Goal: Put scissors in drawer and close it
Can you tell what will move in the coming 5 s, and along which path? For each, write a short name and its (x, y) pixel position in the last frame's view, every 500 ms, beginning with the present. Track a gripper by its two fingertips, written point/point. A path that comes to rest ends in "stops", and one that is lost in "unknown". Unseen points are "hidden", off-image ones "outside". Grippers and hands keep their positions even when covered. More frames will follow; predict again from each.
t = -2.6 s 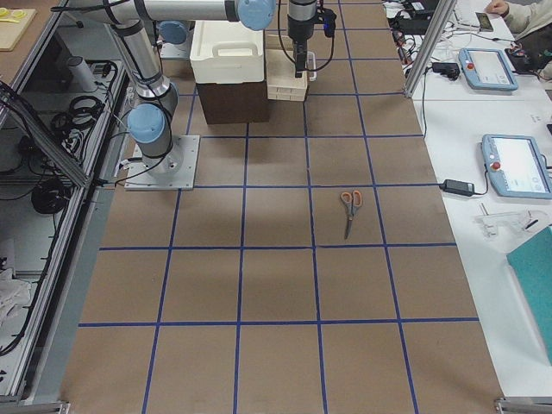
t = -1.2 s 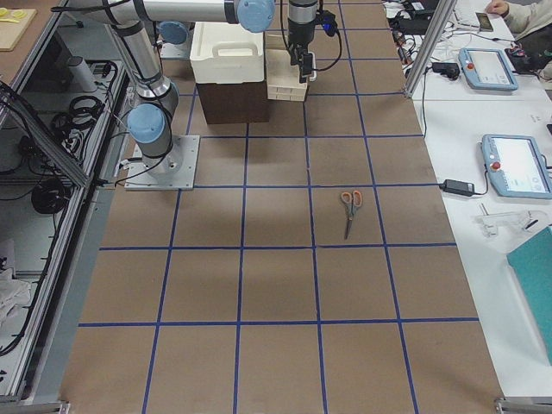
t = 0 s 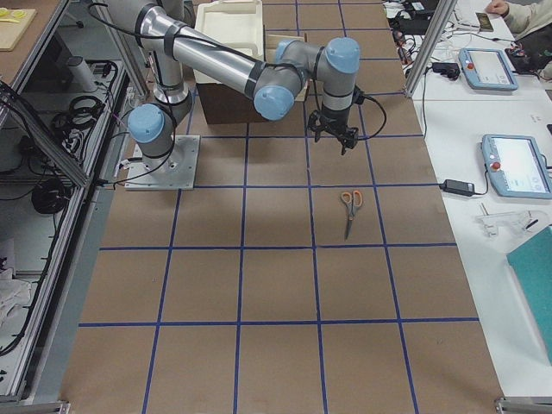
orange-handled scissors: (350, 210) (350, 210) (350, 210) (350, 210) (350, 210) (350, 210) (350, 210) (350, 210) (350, 210) (351, 208) (349, 192)
robot's right gripper: (318, 140)/(341, 152) (324, 173)/(350, 182) (327, 199)/(352, 206) (329, 208)/(354, 214) (335, 209)/(359, 214) (340, 212)/(363, 215) (340, 211)/(363, 214) (340, 211)/(362, 214) (341, 212)/(360, 215) (345, 211)/(354, 213) (345, 201)/(354, 202)

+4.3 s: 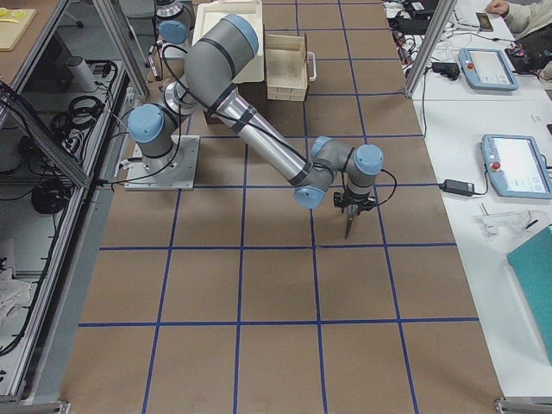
orange-handled scissors: (350, 210) (351, 207) (346, 171) (340, 131) (329, 96) (310, 68) (298, 54) (292, 55) (287, 57) (286, 62) (286, 66)
robot's right gripper: (341, 211)/(359, 214) (345, 208)/(353, 209) (345, 185)/(354, 186) (335, 130)/(344, 131) (319, 87)/(327, 88) (302, 62)/(310, 64) (289, 53)/(296, 54) (283, 55)/(290, 56) (283, 60)/(290, 61) (284, 60)/(292, 62) (279, 50)/(299, 54)

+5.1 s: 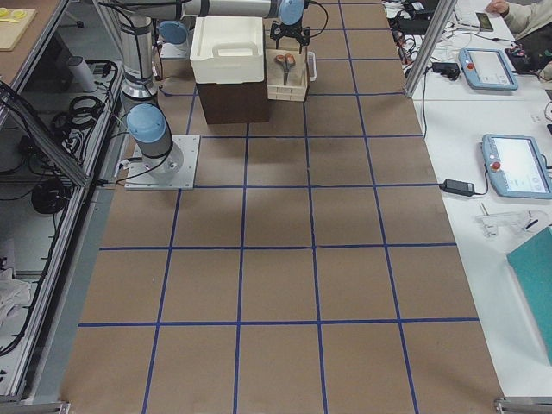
wooden drawer with white handle: (287, 67) (287, 67) (287, 67) (287, 67) (287, 67) (287, 67) (278, 67) (266, 66) (257, 65) (248, 65) (248, 65)
robot's left gripper: outside outside outside/(312, 5) (324, 22)/(329, 34) (331, 46)/(335, 58) (325, 62)/(328, 75) (311, 59)/(312, 73) (296, 55)/(297, 69) (280, 51)/(280, 65) (282, 49)/(282, 63) (302, 29)/(302, 42)
robot's right gripper: (279, 48)/(300, 53) (294, 45)/(310, 56) (309, 51)/(319, 65) (311, 61)/(318, 78) (310, 63)/(313, 81) (308, 61)/(312, 78) stops

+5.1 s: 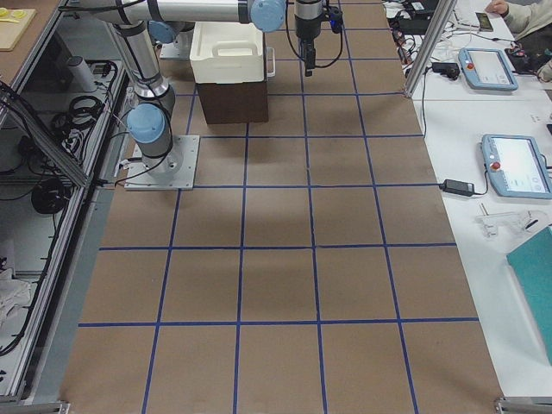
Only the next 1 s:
robot's left gripper: (304, 22)/(304, 35) outside outside

